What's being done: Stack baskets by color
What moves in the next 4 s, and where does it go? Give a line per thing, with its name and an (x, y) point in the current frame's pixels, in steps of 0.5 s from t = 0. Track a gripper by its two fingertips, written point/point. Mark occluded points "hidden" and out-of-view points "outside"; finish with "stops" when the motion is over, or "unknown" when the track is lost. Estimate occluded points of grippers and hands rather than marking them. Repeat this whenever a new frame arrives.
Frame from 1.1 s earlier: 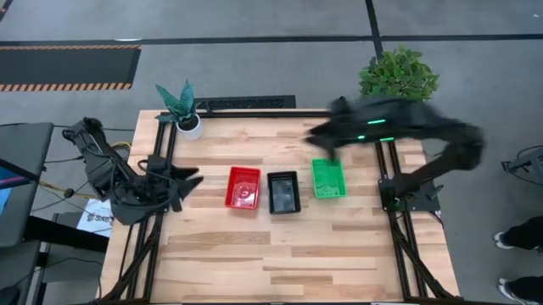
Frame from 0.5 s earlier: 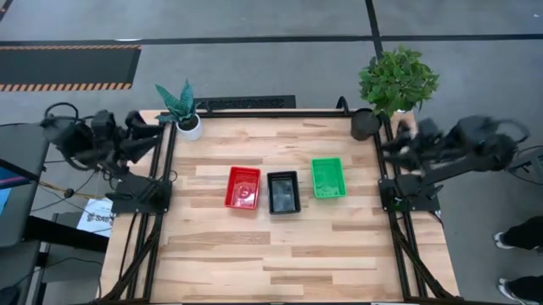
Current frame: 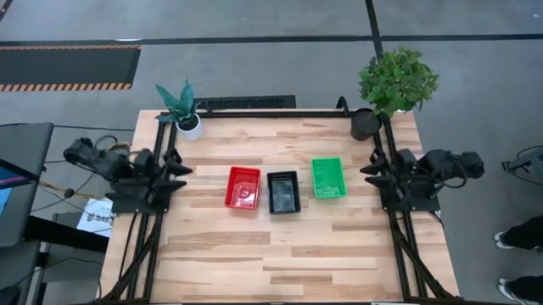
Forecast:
robot's left gripper: (192, 171)/(186, 182) (208, 182)/(204, 190) (211, 182)/(208, 191) stops
robot's right gripper: (365, 180)/(360, 171) (351, 191)/(347, 182) (347, 195)/(343, 186) (344, 197)/(341, 188) stops

